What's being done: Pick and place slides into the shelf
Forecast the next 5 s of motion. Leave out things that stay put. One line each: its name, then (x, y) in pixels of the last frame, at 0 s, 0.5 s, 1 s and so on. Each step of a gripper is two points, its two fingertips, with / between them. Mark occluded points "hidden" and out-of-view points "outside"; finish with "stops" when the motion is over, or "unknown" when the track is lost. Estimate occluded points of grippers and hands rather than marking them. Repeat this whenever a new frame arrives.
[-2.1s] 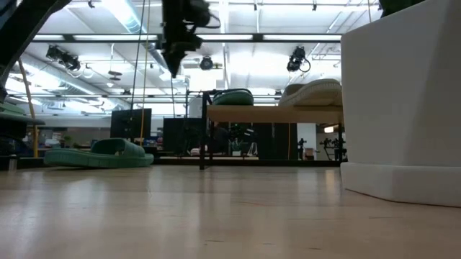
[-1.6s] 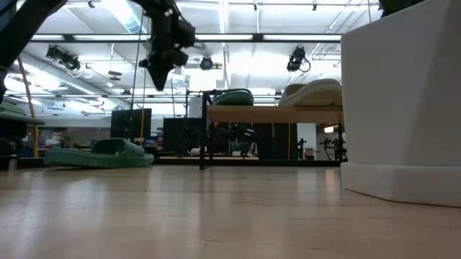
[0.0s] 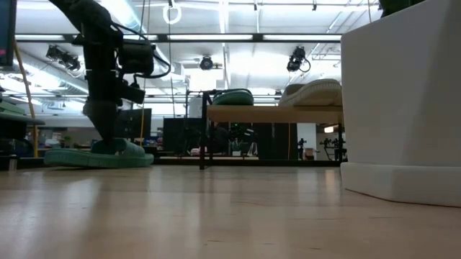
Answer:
green slide sandal: (99, 155) (99, 155) (99, 155) (99, 155) (102, 155) (109, 147) (129, 83) (171, 15) hidden hidden hidden
robot's left gripper: (110, 140)/(109, 143) (109, 137)/(106, 143) (107, 131)/(104, 143) (113, 136)/(110, 147) (115, 140)/(116, 148) (113, 149)/(113, 150) (133, 91)/(134, 92) (165, 10)/(166, 10) outside outside outside

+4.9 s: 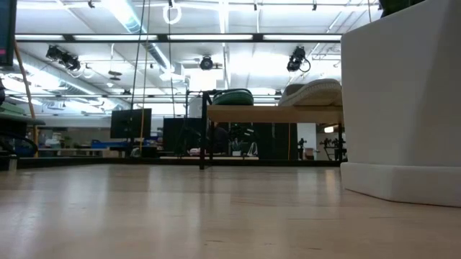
green slide sandal: hidden hidden hidden hidden hidden hidden (269, 6) (269, 33) (266, 50) (266, 57) (267, 58)
robot's right gripper: outside outside outside outside outside outside outside outside (255, 13)/(254, 14) (257, 21)/(257, 22) (256, 20)/(256, 21)

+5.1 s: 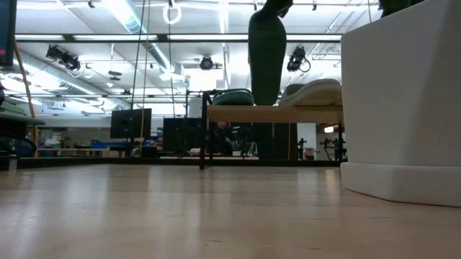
green slide sandal: (267, 58) (264, 63) (262, 65) (262, 64) (263, 64) (261, 63) (260, 63) (262, 63) (265, 63) (263, 66) (262, 70)
robot's right gripper: (256, 20)/(256, 21) (252, 36)/(251, 37) (249, 31)/(249, 32) (250, 32)/(250, 32) (249, 27)/(249, 28) (249, 28)/(249, 29) (251, 31)/(251, 32) (252, 33)/(252, 33) (256, 29)/(256, 29) (253, 32)/(254, 32) (251, 54)/(250, 54)

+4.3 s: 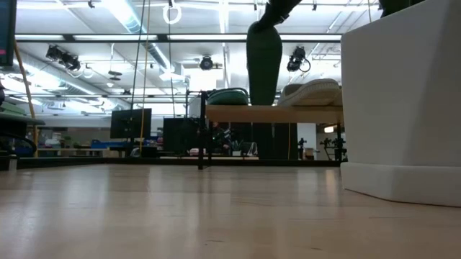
green slide sandal: (264, 64) (262, 68) (261, 73) (260, 76) (261, 75) (263, 75) stops
robot's right gripper: (254, 30)/(254, 30) (253, 45)/(253, 46) (245, 51)/(245, 52) (249, 53)/(248, 53) (251, 52)/(250, 53) (251, 48)/(250, 51) (259, 47)/(255, 56) (268, 36)/(263, 48) (291, 43)/(289, 51) (310, 65)/(306, 72) (292, 53)/(286, 56)

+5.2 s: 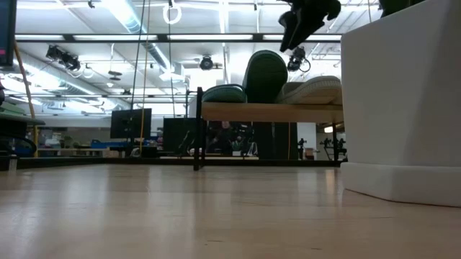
green slide sandal: (264, 78) (267, 76) (270, 74) (270, 72) (267, 70) (264, 68) (267, 69) (271, 71) (274, 73) stops
beige slipper: (308, 91) (308, 91) (308, 91) (309, 91) (310, 91) (311, 91) (314, 91) (317, 90) stops
robot's right gripper: (289, 50)/(281, 52) (274, 58)/(267, 58) (269, 63)/(268, 63) (277, 47)/(276, 47) (261, 26)/(261, 27) (261, 44)/(261, 44) (268, 48)/(269, 49) (271, 52)/(271, 53) (284, 56)/(281, 61) (297, 60)/(290, 66) (311, 53)/(304, 58)

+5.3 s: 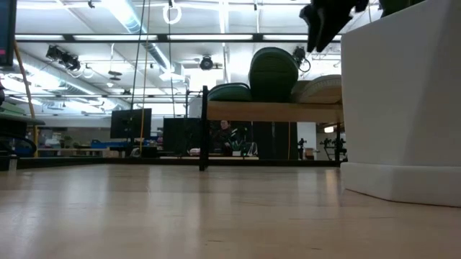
green slide sandal: (273, 76) (273, 76) (274, 76) (273, 79) (272, 81) (273, 82) (272, 85) (271, 84) (271, 85) (272, 88) (273, 92)
beige slipper: (318, 90) (318, 90) (319, 91) (315, 82) (312, 75) (311, 75) (310, 77) (308, 76) (304, 73) (299, 75) (294, 79)
robot's right gripper: (319, 54)/(310, 55) (309, 73)/(303, 71) (313, 96)/(309, 92) (306, 78)/(306, 78) (308, 76)/(307, 75) (303, 75)/(303, 75) (301, 76)/(301, 76) (293, 71)/(294, 71) (294, 69)/(294, 69) (295, 67)/(295, 67) (291, 76)/(291, 76)

